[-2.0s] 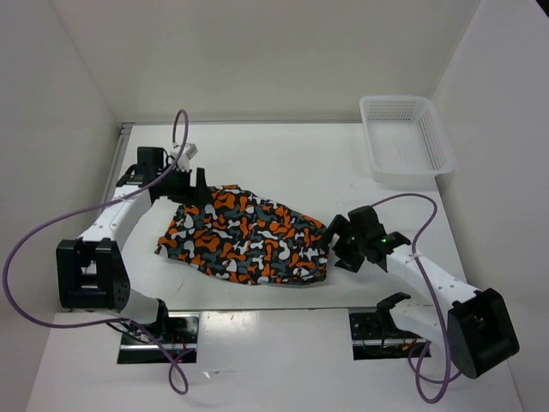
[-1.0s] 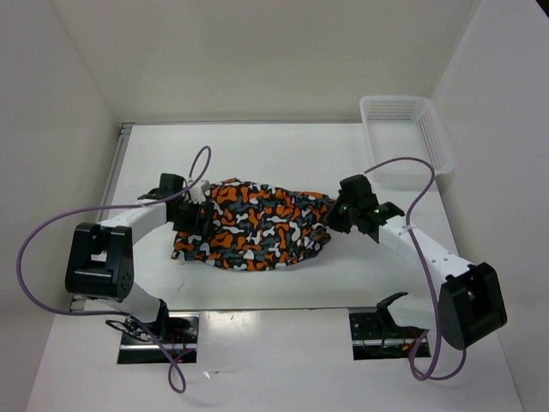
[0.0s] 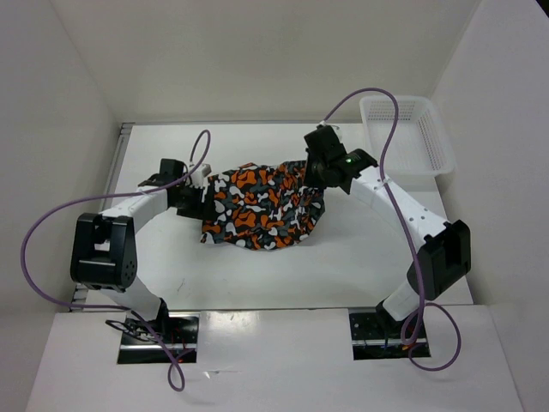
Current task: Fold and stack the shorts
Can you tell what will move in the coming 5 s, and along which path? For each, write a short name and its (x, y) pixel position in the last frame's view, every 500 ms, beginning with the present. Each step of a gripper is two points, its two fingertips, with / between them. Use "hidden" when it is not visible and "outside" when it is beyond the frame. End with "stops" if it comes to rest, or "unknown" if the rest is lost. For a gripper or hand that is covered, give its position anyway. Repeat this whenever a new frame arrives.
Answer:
orange camouflage shorts: (262, 206) (255, 208) (236, 209) (240, 209) (240, 209) (230, 211) (225, 213) (224, 212) (221, 208) stops
robot's left gripper: (200, 216)/(216, 218) (210, 220)/(212, 220) (212, 222)/(212, 222) (179, 206)/(202, 207) (196, 217)/(196, 217) (199, 216)/(199, 216) (197, 217)/(197, 217) (181, 211)/(199, 210) (166, 185)/(181, 185) (188, 191)/(194, 192) (197, 203)/(209, 205)
robot's right gripper: (308, 182)/(308, 182) (290, 184)/(290, 184) (247, 186)/(247, 186) (277, 195)/(277, 195) (279, 194)/(279, 194) (220, 176)/(220, 176) (206, 193)/(207, 193) (201, 196)/(228, 191) (221, 164)/(243, 161) (267, 199)/(287, 198) (245, 198)/(264, 199)

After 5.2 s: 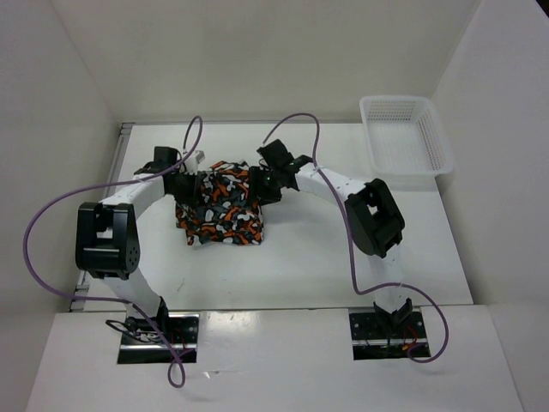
robot's left gripper: (205, 203)/(205, 203) (210, 201)/(210, 201) (194, 209)/(208, 209) (191, 199)/(198, 199) (189, 219)/(204, 217) (198, 215)/(198, 215) (188, 206)/(203, 205) (199, 211)/(211, 211) (199, 203)/(199, 203) (187, 204)/(189, 203) (181, 190)/(183, 190)
robot's right gripper: (248, 203)/(259, 203) (271, 206)/(271, 206) (264, 211)/(267, 211) (259, 206)/(264, 206) (265, 207)/(269, 206) (266, 205)/(271, 205) (254, 201)/(259, 200) (254, 202)/(259, 201) (250, 204)/(255, 203) (236, 230)/(240, 229) (234, 231)/(239, 230)

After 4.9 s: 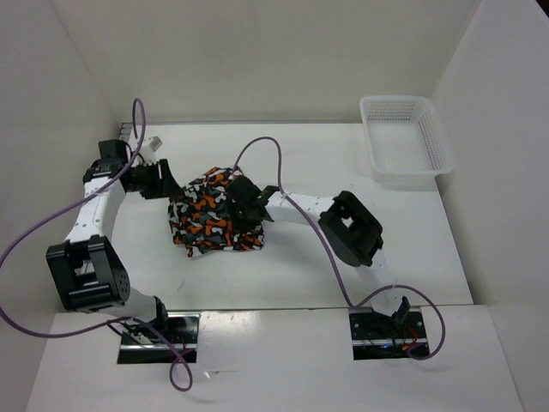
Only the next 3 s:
robot's left gripper: (174, 194)/(185, 193) (199, 229)/(199, 229) (191, 211)/(191, 211) (195, 206)/(195, 206) (183, 172)/(203, 175) (185, 158)/(204, 168) (190, 179)/(207, 186)
robot's right gripper: (233, 233)/(237, 232) (237, 221)/(242, 221) (247, 230)/(250, 229) (240, 188)/(246, 187) (268, 178)/(296, 177) (304, 181)/(332, 184) (362, 188)/(383, 200)

